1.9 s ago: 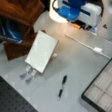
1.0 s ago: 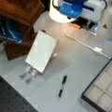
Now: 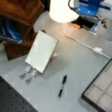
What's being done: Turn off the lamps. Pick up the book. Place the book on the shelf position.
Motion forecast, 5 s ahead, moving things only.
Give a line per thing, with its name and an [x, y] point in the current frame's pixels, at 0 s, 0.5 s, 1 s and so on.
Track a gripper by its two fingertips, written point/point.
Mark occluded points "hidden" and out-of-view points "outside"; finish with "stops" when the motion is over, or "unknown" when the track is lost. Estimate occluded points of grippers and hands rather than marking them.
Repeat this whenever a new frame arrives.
white and blue robot gripper: [85, 17]/[103, 22] [91, 19]/[107, 25] [98, 22]/[110, 27] [102, 23]/[110, 28] [103, 22]/[110, 28] [104, 24]/[110, 29] [105, 26]/[110, 30] [109, 28]/[110, 31] [110, 32]/[110, 33] [110, 37]/[110, 37] [107, 39]/[109, 39]

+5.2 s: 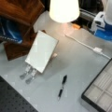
white and blue robot gripper: [106, 40]/[108, 40] [103, 43]/[104, 43] [99, 45]/[100, 46] [96, 47]/[97, 48] [95, 47]/[97, 48] [95, 48]/[96, 48] [94, 48]/[95, 49] [93, 49]/[95, 50] [93, 49]/[95, 50] [95, 46]/[96, 46] [98, 40]/[99, 41]

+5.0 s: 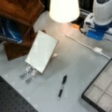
white and blue robot gripper: [98, 40]/[99, 41] [101, 37]/[102, 38] [104, 34]/[105, 35] [107, 31]/[108, 32] [106, 34]/[107, 35] [105, 38]/[106, 39] [103, 41]/[105, 42] [101, 44]/[103, 45] [98, 47]/[100, 47] [97, 49]/[98, 50] [96, 50]/[97, 50]

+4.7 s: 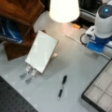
white and blue robot gripper: [97, 50]/[98, 50] [96, 50]/[97, 50] [95, 50]/[97, 50] [96, 50]/[97, 51] [96, 50]/[98, 51] [97, 49]/[98, 50] [102, 44]/[104, 45] [106, 37]/[110, 40] [104, 35]/[110, 40] [102, 34]/[110, 40] [97, 34]/[110, 41]

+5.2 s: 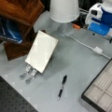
white and blue robot gripper: [94, 34]/[110, 42] [84, 31]/[101, 40] [75, 30]/[93, 39] [69, 35]/[86, 45] [62, 38]/[77, 48] [55, 39]/[70, 51] [51, 41]/[64, 54] [50, 42]/[60, 56] [50, 43]/[58, 57] [49, 43]/[57, 58] [49, 44]/[56, 58]

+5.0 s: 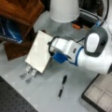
white and blue robot gripper: [49, 44]/[56, 58] [50, 45]/[56, 57] [52, 48]/[55, 54] [52, 49]/[54, 52] [52, 48]/[55, 53] [52, 46]/[56, 53] [51, 42]/[57, 55] [51, 40]/[58, 55] [51, 40]/[57, 54] [51, 40]/[57, 54] [51, 40]/[56, 54]

